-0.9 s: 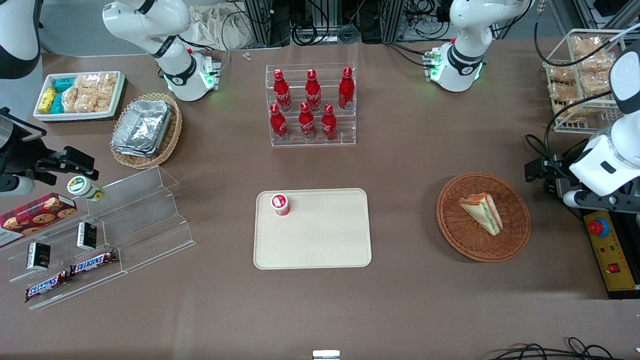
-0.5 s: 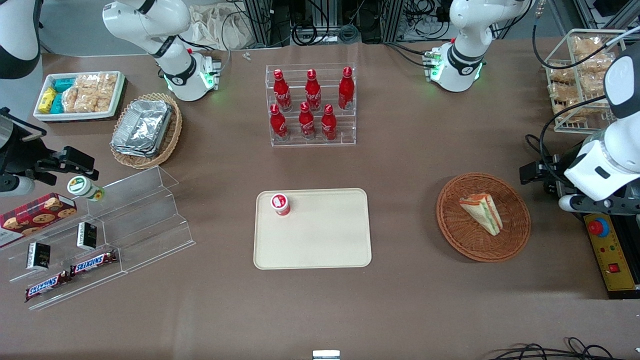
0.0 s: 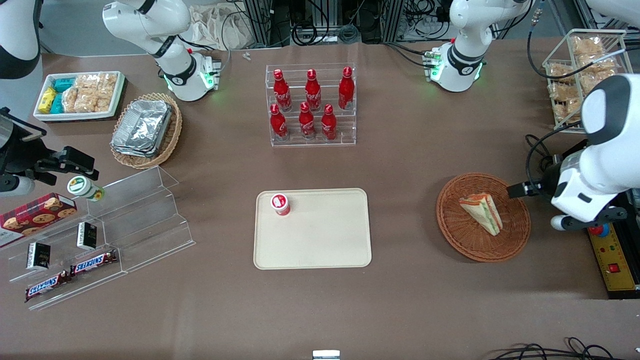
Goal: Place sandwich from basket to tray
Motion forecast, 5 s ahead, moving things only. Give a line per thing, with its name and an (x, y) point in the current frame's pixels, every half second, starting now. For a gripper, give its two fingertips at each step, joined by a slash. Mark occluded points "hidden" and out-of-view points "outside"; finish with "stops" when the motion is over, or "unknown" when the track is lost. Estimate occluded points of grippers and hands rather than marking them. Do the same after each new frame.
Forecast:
wrapped triangular sandwich: (483, 212) (483, 212) (483, 212) (483, 212) (481, 214) (485, 217) (485, 213) (484, 208) (412, 205) hidden hidden
gripper: (510, 197)/(544, 190) (486, 214)/(511, 200) (481, 215)/(503, 200) (474, 220)/(494, 204) (473, 219)/(483, 211) (478, 221)/(484, 215) (499, 219)/(504, 215) (482, 209)/(487, 206) (405, 213)/(410, 211) (365, 220)/(370, 219) (355, 219)/(360, 219)

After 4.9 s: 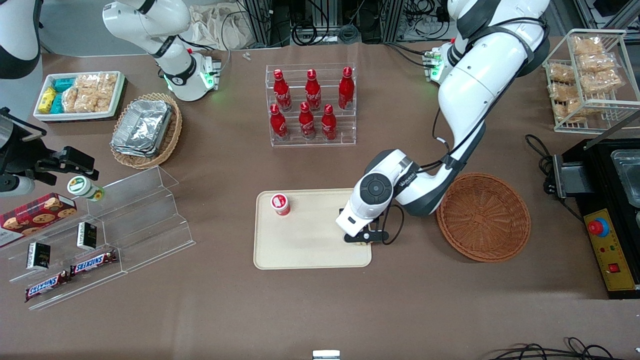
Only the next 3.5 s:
gripper: (355, 219)/(360, 219) (350, 216)/(354, 216) (347, 215)/(356, 215) (349, 222)/(375, 220) (385, 229)/(414, 221) (435, 213)/(468, 208) (470, 191)/(505, 186) (480, 192)/(514, 187)

